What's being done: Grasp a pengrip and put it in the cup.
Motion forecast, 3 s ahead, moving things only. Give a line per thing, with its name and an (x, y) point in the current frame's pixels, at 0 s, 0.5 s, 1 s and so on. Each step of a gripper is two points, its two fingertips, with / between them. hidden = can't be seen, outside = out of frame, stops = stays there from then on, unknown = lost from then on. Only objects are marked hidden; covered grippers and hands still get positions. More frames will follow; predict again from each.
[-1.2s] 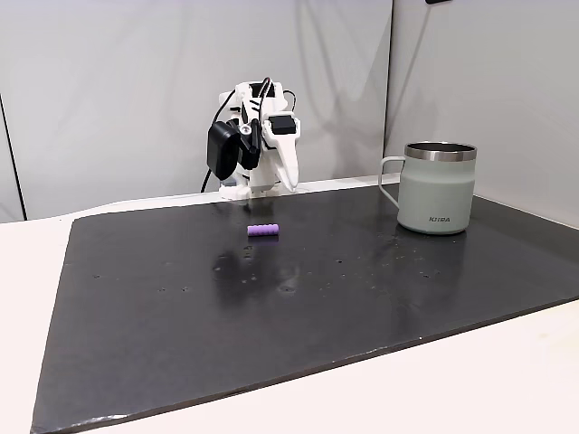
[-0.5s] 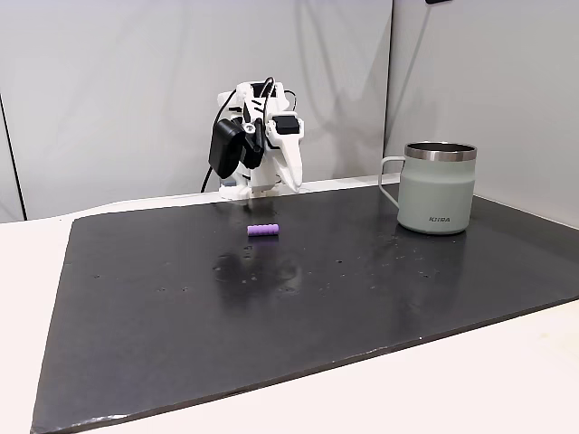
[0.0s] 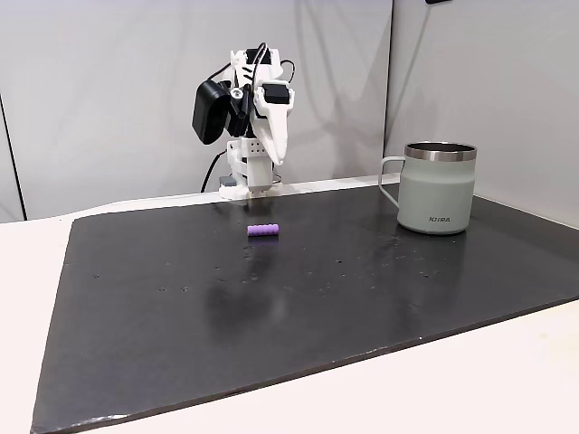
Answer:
purple pen grip: (263, 230) (263, 230) (263, 230) (263, 230) (262, 229) (296, 174) (366, 120)
white robot gripper: (280, 162)/(279, 165) (274, 188)/(271, 185) (267, 214)/(264, 206) (260, 241)/(257, 227) (256, 237)/(255, 229) (290, 180)/(286, 175) (365, 122)/(355, 125)

